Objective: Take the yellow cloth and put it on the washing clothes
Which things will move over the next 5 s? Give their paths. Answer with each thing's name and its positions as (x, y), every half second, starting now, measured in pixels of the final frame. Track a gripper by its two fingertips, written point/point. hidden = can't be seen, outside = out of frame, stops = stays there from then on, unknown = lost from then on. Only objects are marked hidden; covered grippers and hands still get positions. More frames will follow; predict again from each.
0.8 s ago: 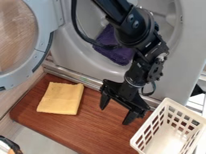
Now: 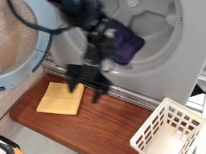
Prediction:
yellow cloth: (61, 99) (61, 99) (61, 99) (66, 99) (75, 100) (86, 95) (109, 57) (126, 34) (130, 35) (131, 38) (130, 39)
black robot gripper: (71, 92)/(94, 103) (59, 97)/(80, 105) (48, 101)/(67, 107) (50, 102)/(65, 107) (62, 101)/(72, 106) (74, 95)/(80, 100) (95, 60)/(101, 65) (113, 39)/(119, 43) (116, 39)/(126, 44) (116, 42)/(131, 47) (107, 42)/(128, 49)

